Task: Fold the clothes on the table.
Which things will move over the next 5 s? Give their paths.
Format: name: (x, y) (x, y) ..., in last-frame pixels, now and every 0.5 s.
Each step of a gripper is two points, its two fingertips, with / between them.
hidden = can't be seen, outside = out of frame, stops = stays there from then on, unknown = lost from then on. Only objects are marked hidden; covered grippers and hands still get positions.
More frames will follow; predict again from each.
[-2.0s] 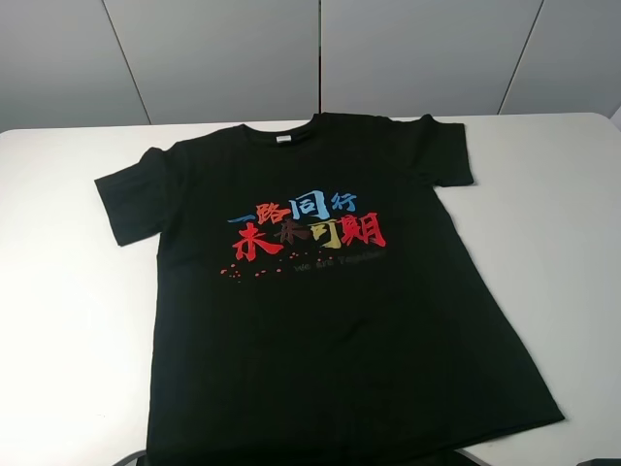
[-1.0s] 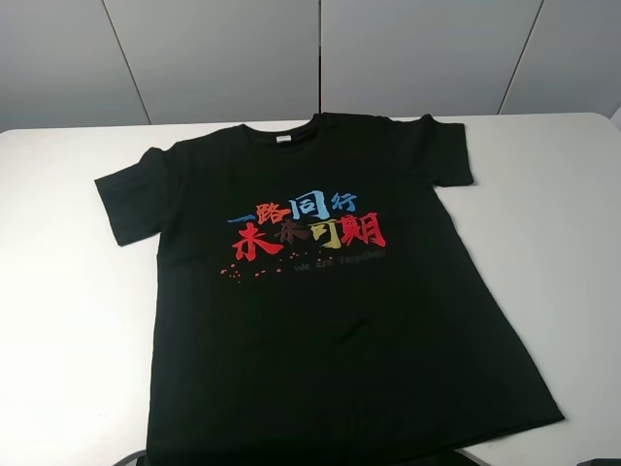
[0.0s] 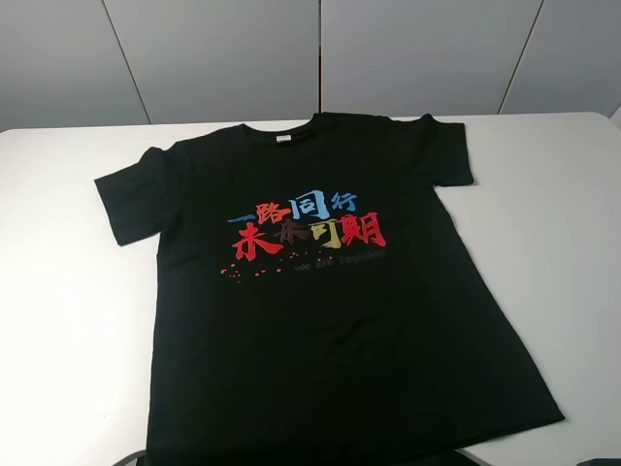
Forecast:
left gripper: outside outside outside (170, 291)/(176, 252) (173, 287)/(180, 247) (177, 282)/(184, 243) (177, 262)/(180, 250) stops
right gripper: outside outside outside (453, 200)/(461, 172) (453, 202)/(460, 174) (452, 204)/(460, 175) (452, 204)/(460, 176) (437, 215)/(444, 186) (420, 222)/(425, 193) (411, 233)/(414, 204) (414, 238)/(415, 219)

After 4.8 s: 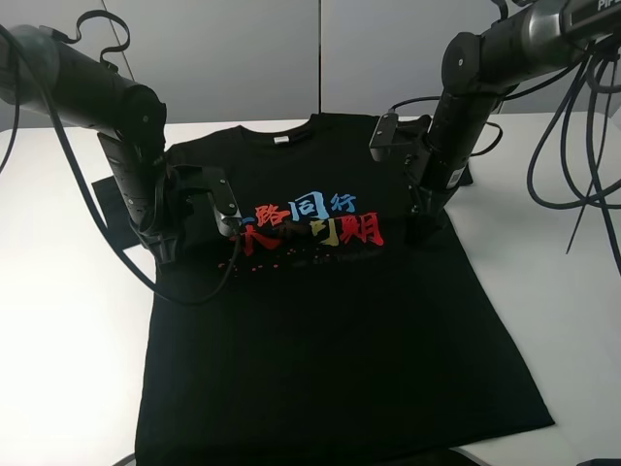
black printed T-shirt: (321, 296) (320, 296) (319, 299) (317, 300) (321, 269) (322, 199) (322, 115) (321, 100) (306, 161) (292, 223) (290, 235)
left gripper: (177, 257)/(179, 252) (177, 257)/(179, 252) (178, 256)/(180, 251) (179, 253)/(181, 248) (182, 208)/(184, 203) (186, 142)/(188, 137) (182, 70)/(184, 65) (159, 65)/(161, 60) (130, 141)/(132, 135) (101, 217)/(103, 211) (102, 226)/(104, 219)
right gripper: (412, 244)/(414, 216) (415, 231)/(416, 224) (416, 224)/(417, 218) (418, 216)/(419, 210) (429, 171)/(430, 165) (442, 119)/(443, 113) (459, 61)/(460, 55) (469, 50)/(469, 44) (461, 131)/(461, 125) (452, 212)/(452, 206) (451, 220)/(451, 213)

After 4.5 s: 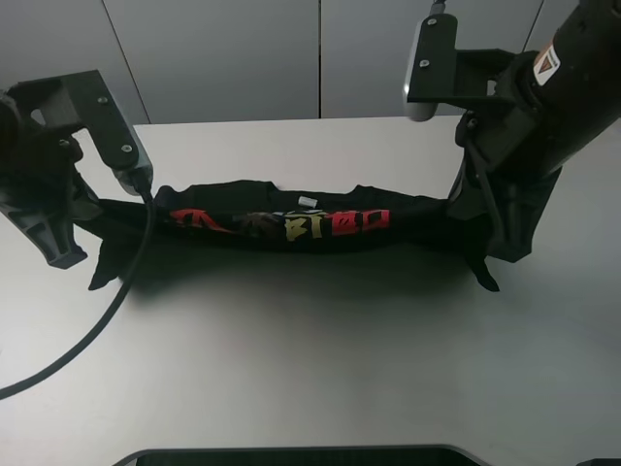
black printed T-shirt: (291, 225) (290, 235) (290, 245) (290, 252) (294, 250) (297, 234) (297, 234) (296, 239) stops
left gripper: (100, 220)/(102, 214) (102, 226)/(104, 219) (103, 231)/(105, 225) (111, 237)/(113, 230) (145, 242)/(146, 236) (154, 226)/(156, 220) (156, 207)/(140, 204) (155, 188)/(117, 189) (163, 196)/(108, 196) (161, 221)/(105, 221) (150, 231)/(100, 235)
right gripper: (452, 216)/(452, 209) (451, 220)/(451, 213) (451, 224)/(451, 217) (447, 225)/(447, 218) (433, 214)/(434, 207) (424, 199)/(425, 193) (421, 200)/(436, 196) (420, 206)/(452, 202) (426, 211)/(482, 208) (432, 223)/(502, 223) (429, 241)/(494, 244)

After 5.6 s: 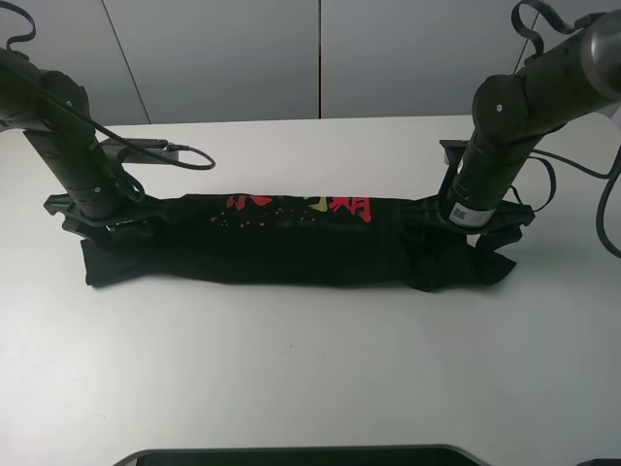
black printed T-shirt: (296, 242) (292, 241) (290, 237) (283, 229) (245, 223) (218, 230) (209, 237) (208, 238) stops
left gripper: (152, 250)/(109, 251) (151, 250)/(111, 251) (150, 250)/(113, 251) (150, 250)/(113, 251) (150, 250)/(113, 251) (150, 250)/(113, 251) (151, 250)/(111, 251) (153, 233)/(106, 233) (152, 161)/(94, 160) (152, 131)/(93, 129) (171, 154)/(115, 148)
right gripper: (427, 256)/(480, 262) (432, 255)/(458, 258) (432, 234)/(442, 236) (407, 185)/(416, 188) (313, 156)/(320, 161) (232, 182)/(238, 187) (209, 204)/(214, 209) (209, 214)/(214, 218) (198, 207)/(212, 216) (152, 178)/(211, 196) (231, 187)/(289, 176)

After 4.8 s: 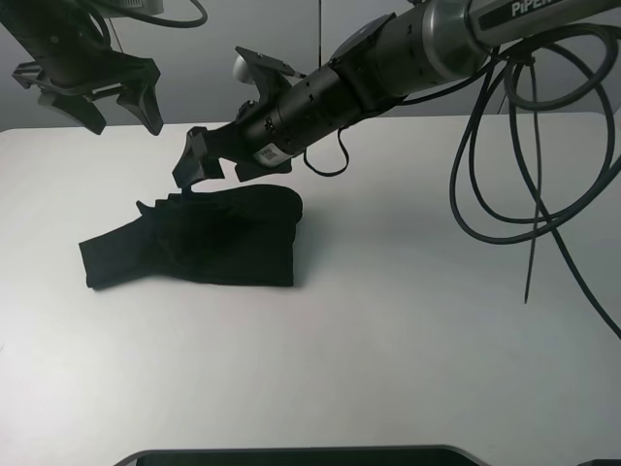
left gripper: (157, 135)/(100, 135) (191, 182)/(138, 168) (200, 220)/(160, 204) (179, 227)/(137, 213) (146, 226)/(97, 216) (117, 206)/(60, 199) (65, 151)/(28, 136) (2, 117)/(0, 102) outside outside outside
right gripper: (179, 185)/(240, 180) (309, 190)/(363, 170) (359, 193)/(414, 172) (367, 192)/(423, 172) (368, 191)/(425, 170) (374, 170)/(435, 149) (417, 135)/(491, 112) (467, 133)/(553, 105) outside outside outside

